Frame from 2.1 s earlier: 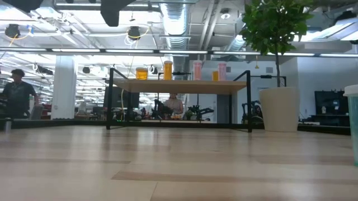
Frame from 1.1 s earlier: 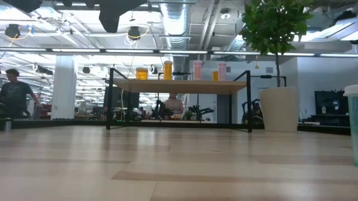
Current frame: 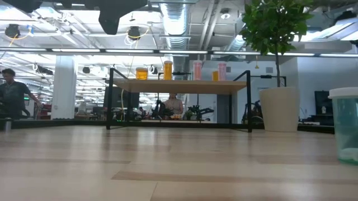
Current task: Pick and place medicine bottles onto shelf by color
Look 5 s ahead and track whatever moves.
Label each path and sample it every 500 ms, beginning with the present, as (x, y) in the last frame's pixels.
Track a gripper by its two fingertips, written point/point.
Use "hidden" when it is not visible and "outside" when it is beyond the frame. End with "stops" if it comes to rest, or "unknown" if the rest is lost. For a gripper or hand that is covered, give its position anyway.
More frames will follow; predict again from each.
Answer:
teal medicine bottle with white cap: (350, 126) (332, 113) (252, 57) (222, 29) (190, 11) (183, 8) (189, 11) (196, 15) (120, 75) (42, 135) (39, 134)
robot's left gripper: (147, 1)/outside outside outside (198, 2)/outside outside outside outside outside (184, 16)/(184, 9) (154, 25)/(152, 18) (78, 60)/(70, 57)
robot's right gripper: (353, 155)/(336, 153) (327, 142)/(318, 142) (244, 86)/(244, 90) (213, 51)/(215, 58) (179, 26)/(185, 35) (176, 24)/(183, 33) (177, 25)/(183, 33) (184, 13)/(193, 34) outside/(232, 15) outside/(236, 24) outside/(237, 23)

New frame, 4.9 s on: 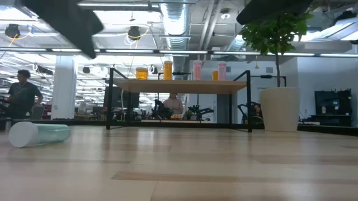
teal medicine bottle with white cap: (39, 135) (36, 134) (39, 135) (39, 135) (39, 135) (42, 129) (49, 115) (55, 101) (109, 37) (141, 21) (143, 45)
robot's left gripper: (94, 57)/(88, 53) (19, 62)/outside (40, 87)/outside (35, 113)/outside (38, 119)/outside (52, 128)/(5, 137) (35, 136)/(6, 141) (48, 121)/(26, 125) outside (146, 10)/(147, 6) (146, 45)/(148, 42)
robot's right gripper: outside/(236, 24) (230, 5)/(232, 27) (230, 5)/(233, 27) (233, 2)/(235, 26) (233, 3)/(234, 26) (233, 3)/(234, 26) (233, 3)/(234, 26) (233, 3)/(234, 26) (236, 0)/(236, 24) stops

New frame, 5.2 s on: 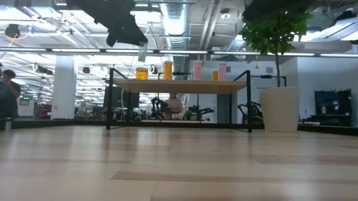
teal medicine bottle with white cap: (143, 52) (138, 66) (138, 68) (139, 70) stops
robot's left gripper: (144, 45)/(146, 42) (138, 59)/(140, 56) (139, 67)/(142, 64) (141, 67)/(145, 64) (137, 49)/(143, 44) outside outside (91, 19)/(91, 19) (89, 29)/(89, 29) (86, 40)/(86, 40) (95, 52)/(95, 52)
robot's right gripper: outside/(241, 21) outside/(231, 24) outside/(233, 23) (232, 0)/(233, 24) (232, 0)/(233, 24) outside outside outside (301, 27)/(301, 27) (299, 37)/(299, 38) (297, 39)/(295, 41)

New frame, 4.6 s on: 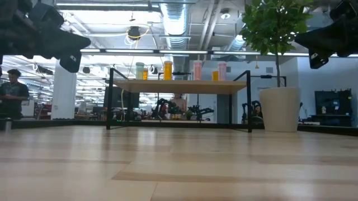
robot's left gripper: (88, 43)/(88, 43) (95, 52)/(95, 52) stops

